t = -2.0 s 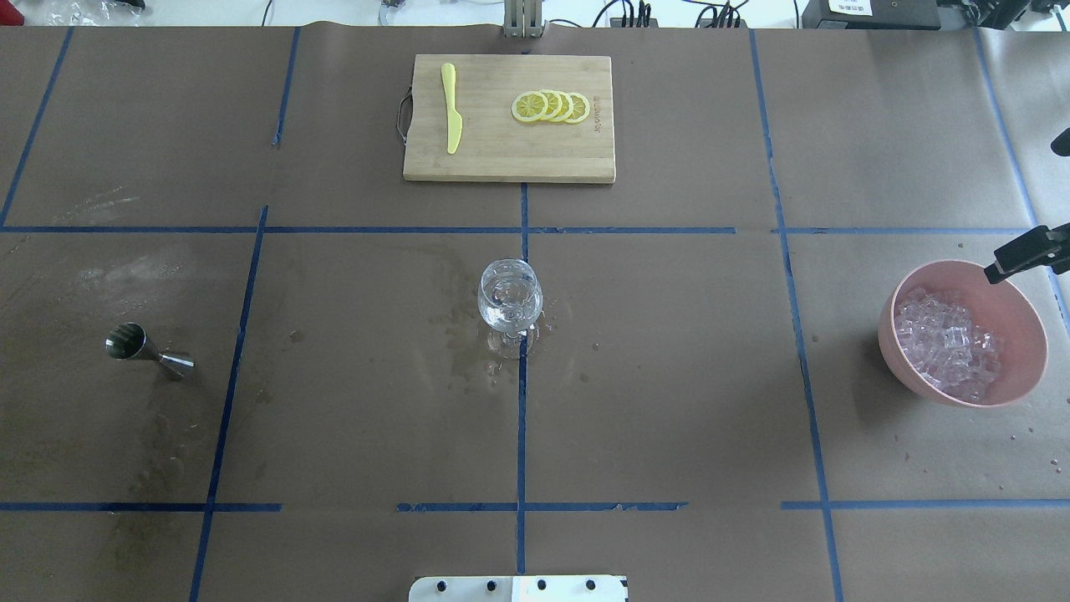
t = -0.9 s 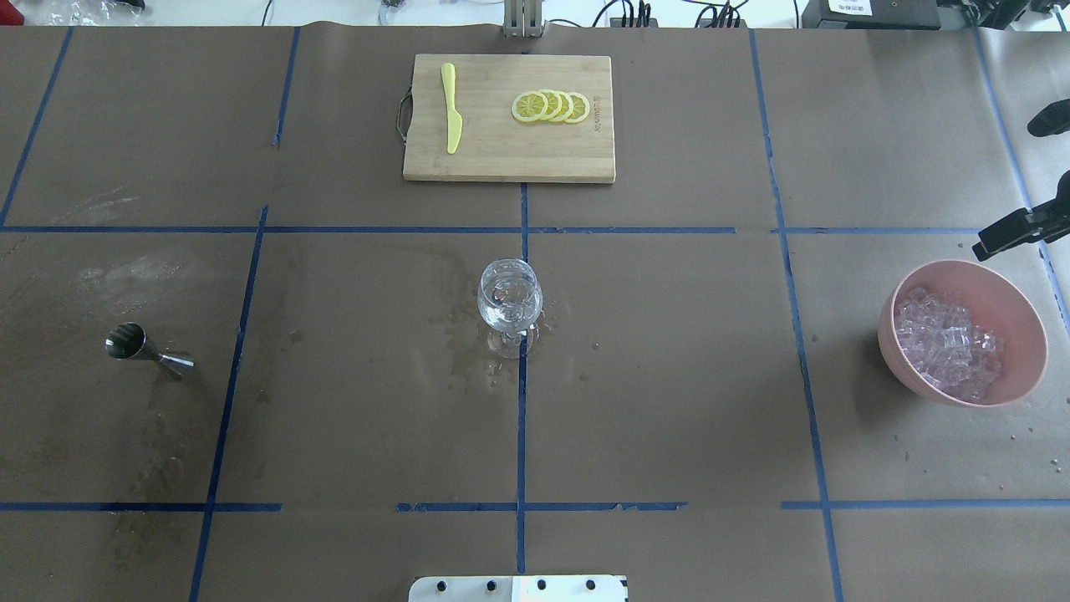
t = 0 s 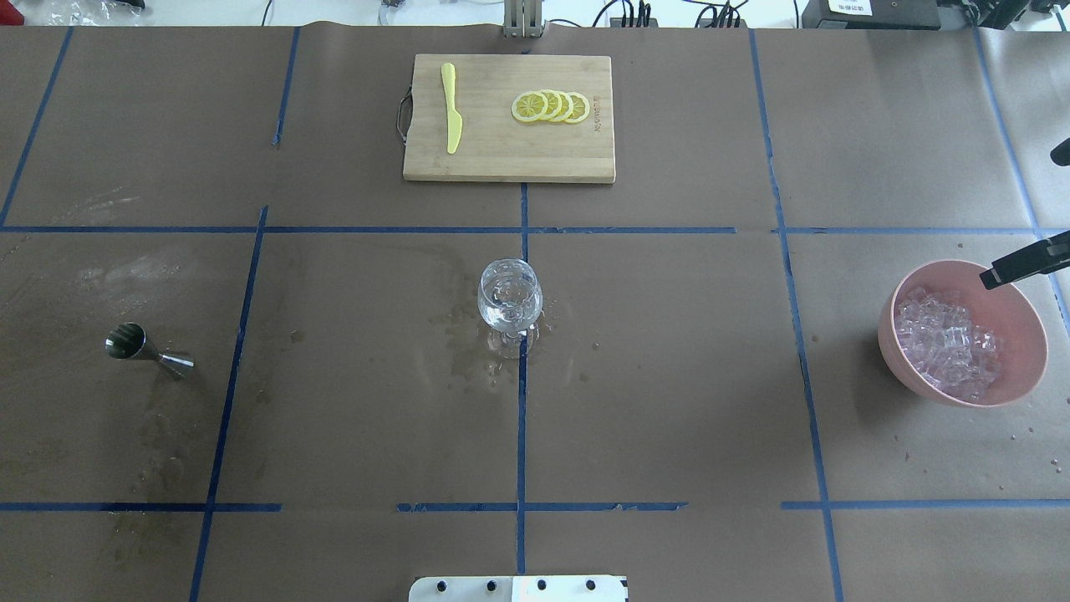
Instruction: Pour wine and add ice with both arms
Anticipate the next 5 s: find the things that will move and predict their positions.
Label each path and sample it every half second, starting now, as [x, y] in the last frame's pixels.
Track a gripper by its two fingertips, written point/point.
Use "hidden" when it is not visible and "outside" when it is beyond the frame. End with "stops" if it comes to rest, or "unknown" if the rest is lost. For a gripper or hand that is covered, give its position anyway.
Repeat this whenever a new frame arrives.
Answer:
robot's left gripper: outside outside/[1, 254] [7, 298]/[59, 310] [64, 344]/[118, 355] [86, 389]/[141, 401] [100, 393]/[160, 399] [103, 380]/[165, 385] [107, 363]/[170, 367] [124, 355]/[185, 359] [135, 354]/[187, 358] [154, 351]/[185, 354]
robot's right gripper: [987, 281]/[1046, 265] [976, 286]/[1033, 273] [970, 286]/[1025, 273] [963, 288]/[1018, 274] stops

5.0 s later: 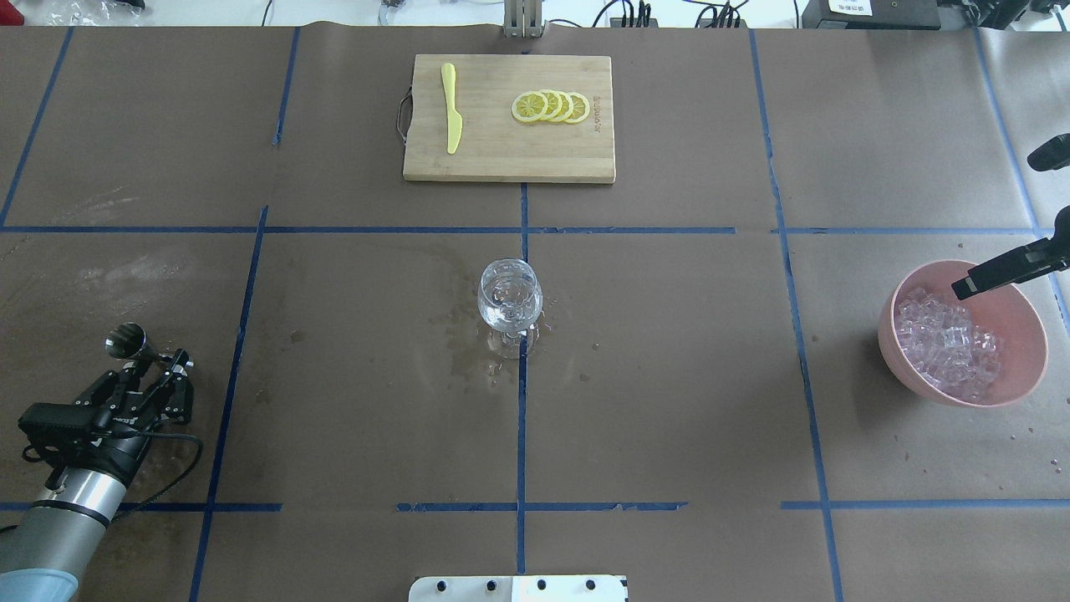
steel jigger: [147, 350] [147, 350] [151, 347] [146, 339] [164, 325] [226, 309] [304, 272] [361, 260] [429, 273] [449, 281] [449, 292]
robot's left gripper: [154, 351]/[185, 354] [146, 347]/[184, 350] [156, 342]/[181, 344] [158, 335]/[172, 336] [177, 319]/[191, 322] [241, 303]/[256, 308] [322, 263]/[337, 268] [362, 253]/[378, 261] [420, 274]/[434, 286] [434, 287]/[446, 301] [439, 293]/[448, 308]

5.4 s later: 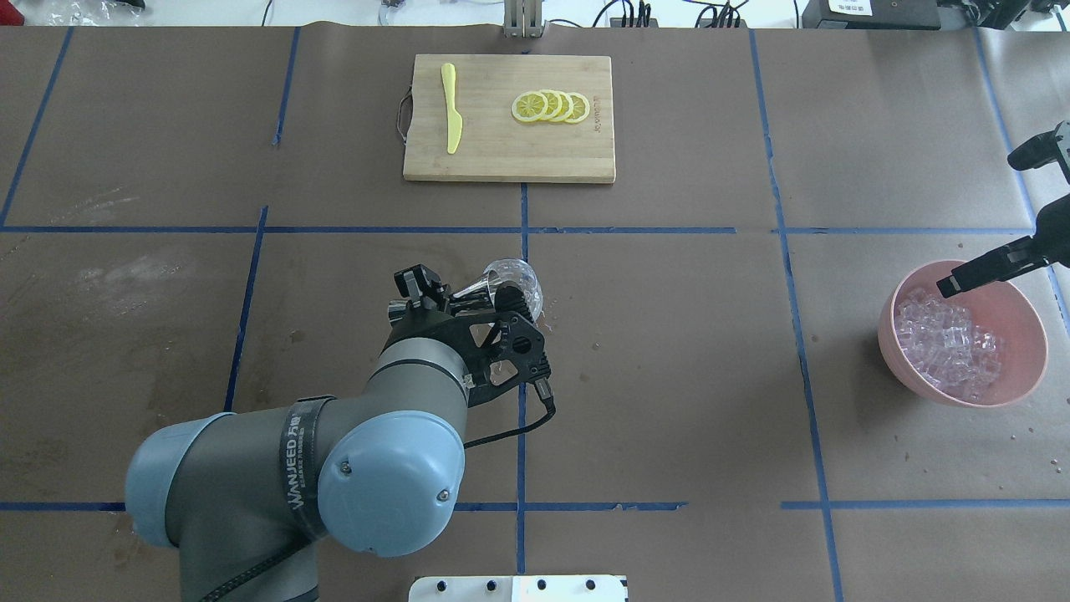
steel jigger: [448, 301] [443, 300] [445, 281] [450, 266] [453, 259] [425, 242] [372, 232] [295, 251] [182, 282] [157, 308] [180, 322]
robot's left gripper: [444, 293]/[450, 309] [442, 290]/[446, 307] [444, 271]/[447, 288] [445, 256]/[447, 273] [452, 251]/[451, 268] [415, 246]/[419, 263] [378, 224]/[389, 239] [291, 253]/[306, 263] [183, 284]/[198, 289] [169, 307]/[184, 310] [192, 318]/[205, 321]

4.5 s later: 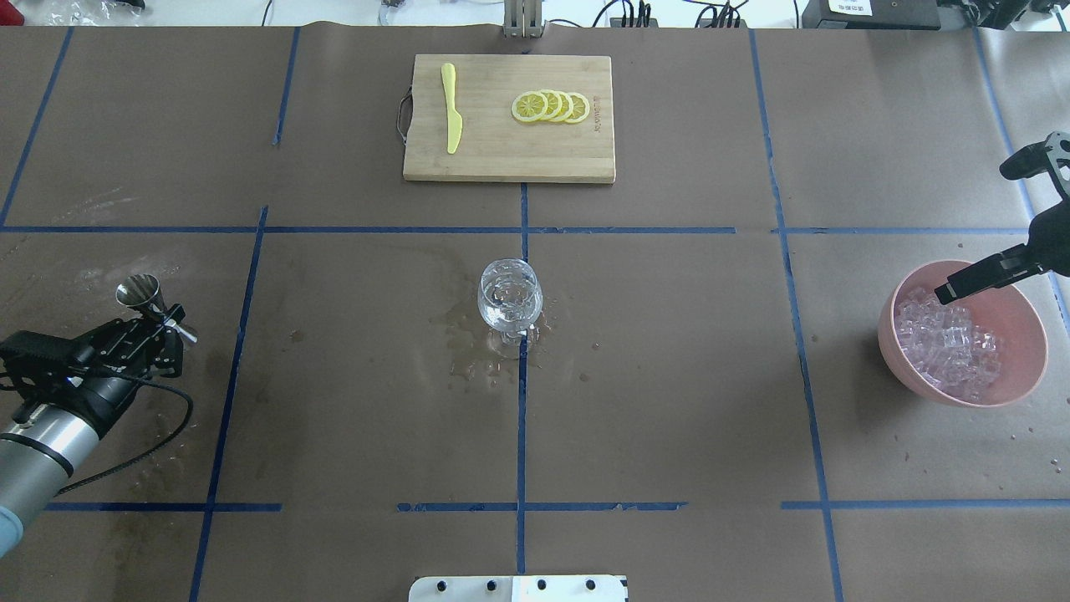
steel jigger: [155, 308] [179, 322] [179, 329] stops
clear ice cube: [930, 343] [930, 343] [930, 343] [930, 343] [930, 343] [930, 343] [930, 343] [930, 343] [930, 343] [921, 329] [893, 286]
robot's left gripper: [167, 306]/[181, 309] [192, 317]/[205, 320] [192, 324]/[207, 327] [174, 321]/[225, 332] [160, 335]/[219, 349] [107, 377]/[165, 400] outside/[58, 401] outside outside stops
robot's right gripper: [942, 296]/[997, 278] [941, 296]/[996, 278] [940, 295]/[995, 277] [939, 296]/[993, 278] [936, 296]/[991, 279] [933, 298]/[988, 280] [891, 310]/[950, 302] [915, 339]/[977, 335] [927, 342]/[987, 337] [939, 346]/[976, 342] [944, 336]/[959, 335]

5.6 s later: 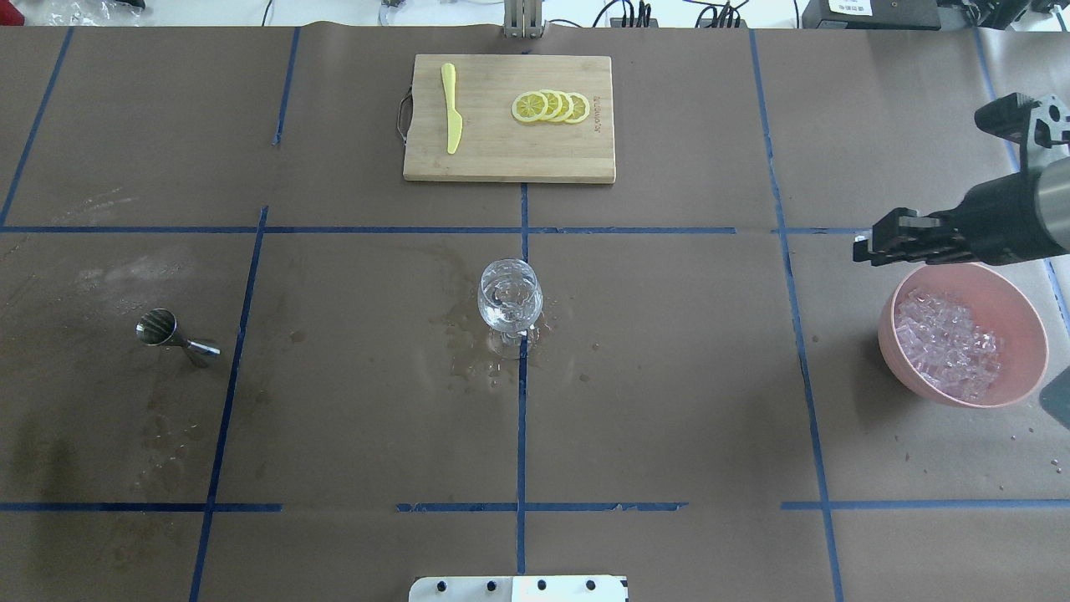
clear ice cube: [863, 239] [676, 247] [511, 276] [511, 292] [510, 304] stops
robot's right gripper: [864, 256]/[879, 259] [677, 260]/[692, 267] [526, 293]/[542, 301] [491, 289]/[508, 297] [492, 265]/[552, 293] [664, 212]/[733, 235] [891, 222]/[961, 224] [1030, 248]/outside [1038, 259]/outside [1021, 240]/outside [992, 212]/[1058, 201]

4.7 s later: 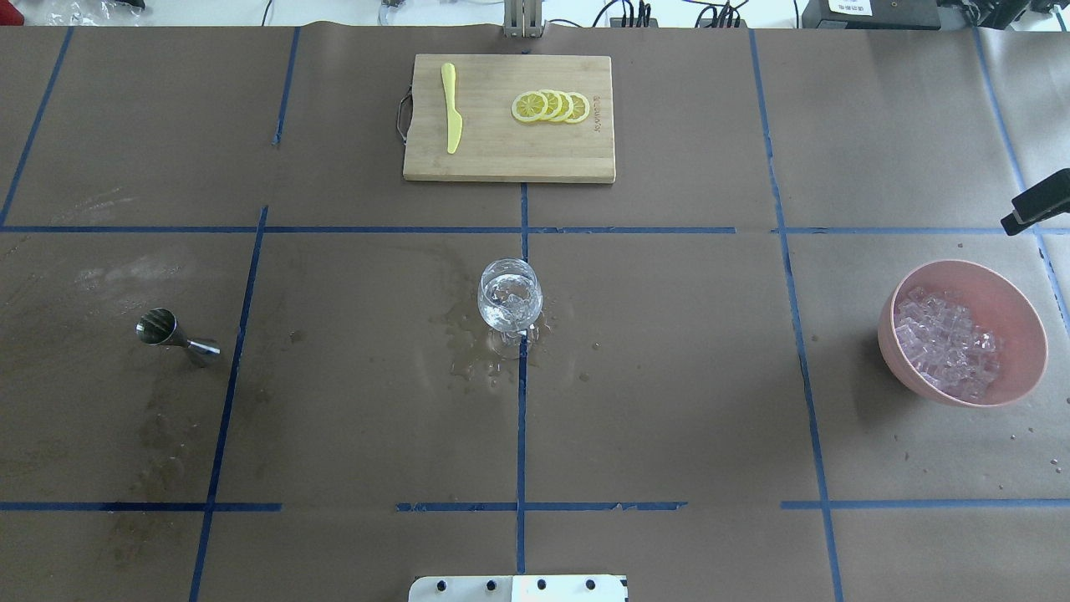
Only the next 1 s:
robot's right gripper: [1008, 225]/outside [1002, 205]/[1068, 197] [1060, 191]/outside

